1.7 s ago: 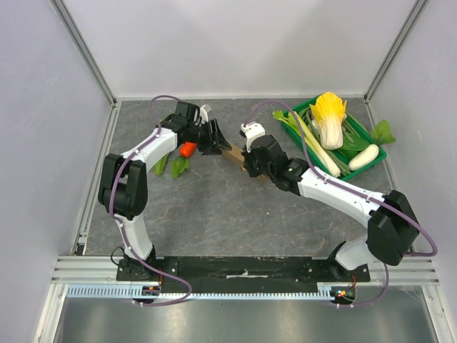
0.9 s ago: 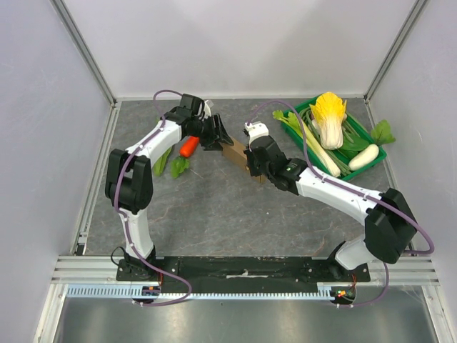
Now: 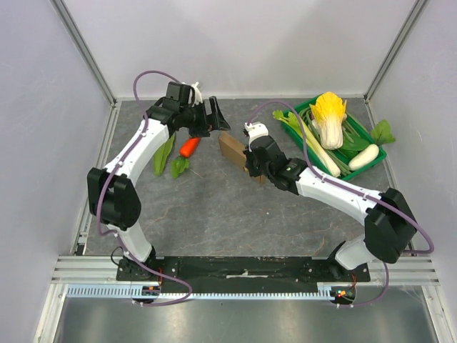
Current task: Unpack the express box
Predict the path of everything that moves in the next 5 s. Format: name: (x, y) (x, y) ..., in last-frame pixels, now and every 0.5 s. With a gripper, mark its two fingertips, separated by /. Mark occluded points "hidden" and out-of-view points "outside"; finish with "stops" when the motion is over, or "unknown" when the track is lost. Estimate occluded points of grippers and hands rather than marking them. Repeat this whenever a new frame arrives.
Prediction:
brown cardboard box: (242, 157) (242, 157) (241, 157) (240, 156) (241, 158) (242, 154) (243, 151) (245, 151) (246, 149) (244, 151) (234, 173)
yellow utility knife: (251, 169) (251, 169) (256, 173) (264, 175) (271, 171) (270, 165) (271, 161) (274, 160) (284, 155) (291, 154) (285, 159)
robot's left gripper: (211, 134)/(229, 128) (177, 112)/(193, 103) (225, 125)/(240, 125) (236, 134)/(251, 139) (236, 143)/(250, 149) (241, 132)/(255, 139) (248, 135)/(258, 144) (249, 139)/(257, 152) (251, 144)/(257, 154) (250, 145)/(253, 151) (236, 175)/(239, 182)
robot's right gripper: (248, 163)/(249, 163) (248, 164)/(248, 164) (252, 170)/(252, 170) (261, 171)/(261, 171) (267, 167)/(268, 167) (266, 160)/(267, 160) (266, 156)/(267, 156) (269, 155)/(270, 155) (279, 151)/(279, 151) (289, 148)/(290, 148) (283, 150)/(283, 150)

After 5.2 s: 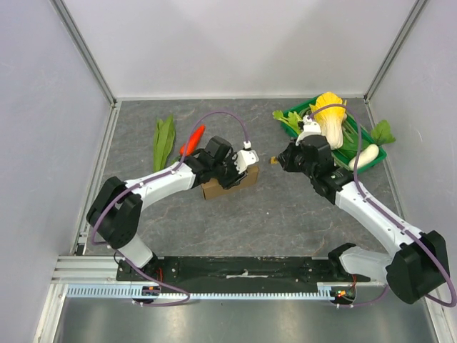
brown cardboard box: (230, 182) (234, 183) (234, 182) (234, 182) (234, 182) (234, 181) (235, 181) (235, 181) (235, 181) (237, 180) (240, 178)

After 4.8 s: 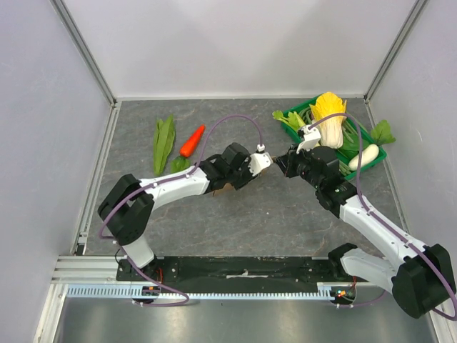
brown cardboard box: (240, 179) (240, 177) (241, 176) (241, 176) (239, 175) (240, 176) (239, 176) (238, 177) (236, 178) (238, 195) (239, 203)
yellow utility knife: (281, 161) (282, 161) (282, 161) (282, 162) (286, 173) (288, 167) (285, 158) (284, 160) (289, 170) stops
robot's left gripper: (243, 174)/(247, 181) (244, 174)/(248, 181) (244, 174)/(248, 180) (244, 173)/(248, 180) (242, 169)/(247, 175) (238, 165)/(249, 179) (238, 166)/(248, 179) (237, 167)/(248, 179) (235, 169)/(246, 182) (235, 175)/(246, 191) (218, 183)/(228, 188)
robot's right gripper: (275, 160)/(275, 159) (277, 159)/(277, 159) (277, 159)/(278, 159) (278, 161)/(278, 161) (281, 172)/(281, 172) (286, 162)/(286, 162) (281, 155)/(281, 155) (278, 155)/(285, 157) (288, 156)/(308, 163) (278, 158)/(299, 161) (265, 161)/(278, 162)

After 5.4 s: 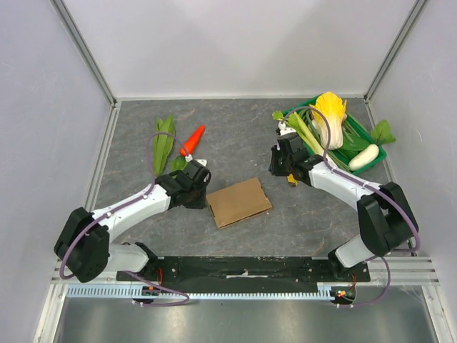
brown cardboard box: (239, 203) (239, 201) (238, 186) (239, 180) stops
robot's left gripper: (203, 205)/(203, 205) (208, 207)/(208, 207) (216, 172)/(216, 172) (222, 150)/(225, 150) (195, 127)/(205, 126) (194, 172)/(211, 168) (212, 187)/(220, 183) (216, 189)/(222, 185) (216, 189)/(222, 185) (218, 189)/(222, 185) (215, 193)/(217, 191)
robot's right gripper: (270, 169)/(272, 169) (264, 188)/(266, 188) (267, 193)/(269, 193) (266, 183)/(270, 182) (244, 160)/(264, 153) (240, 170)/(258, 162) (242, 180)/(259, 175) stops

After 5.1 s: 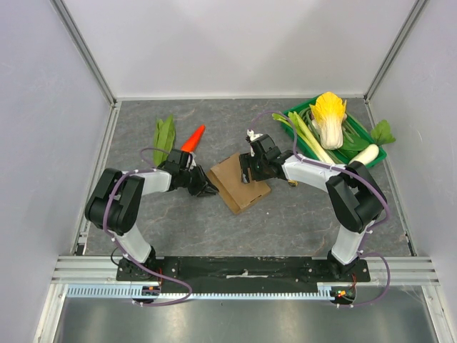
brown cardboard box: (239, 182) (237, 181) (236, 180) (233, 176) (228, 172) (229, 171) (232, 174) (232, 176) (233, 179) (232, 182) (231, 184)
yellow tube: hidden hidden hidden hidden hidden (227, 176) (229, 176) (230, 177) (230, 181) (231, 184) (231, 186)
robot's left gripper: (215, 193)/(218, 191) (221, 191)/(222, 189) (217, 184)/(217, 184) (217, 175)/(217, 175) (213, 171)/(213, 171) (210, 166)/(210, 166) (208, 169)/(208, 169) (208, 168)/(208, 168) (209, 168)/(209, 168) (203, 175)/(203, 175) (203, 175)/(203, 175)
robot's right gripper: (243, 180)/(260, 176) (243, 180)/(260, 176) (244, 161)/(265, 154) (220, 176)/(238, 162) (224, 173)/(241, 163) (246, 159)/(265, 155) (248, 157)/(267, 153) (231, 159)/(239, 155) (232, 173)/(245, 168) (235, 174)/(250, 170) (224, 182)/(237, 176)

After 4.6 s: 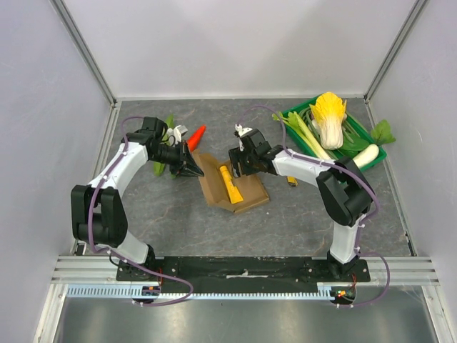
yellow tube: (231, 184) (231, 186) (233, 185) (236, 183) (250, 157) (264, 165) (267, 174) stops
robot's left gripper: (203, 175)/(203, 175) (203, 175)/(203, 175) (203, 175)/(203, 175) (202, 171)/(202, 171) (201, 162)/(202, 161) (199, 157)/(204, 155) (197, 156)/(206, 151) (193, 148)/(206, 142) (159, 142)/(178, 138) (138, 165)/(161, 160) (133, 170)/(158, 165)
robot's right gripper: (233, 174)/(248, 169) (223, 184)/(236, 178) (226, 183)/(235, 178) (230, 178)/(235, 175) (244, 146)/(250, 145) (261, 157)/(267, 156) (262, 168)/(272, 167) (256, 152)/(278, 150) (287, 125)/(315, 126) (339, 138)/(370, 141) (345, 137)/(377, 140)

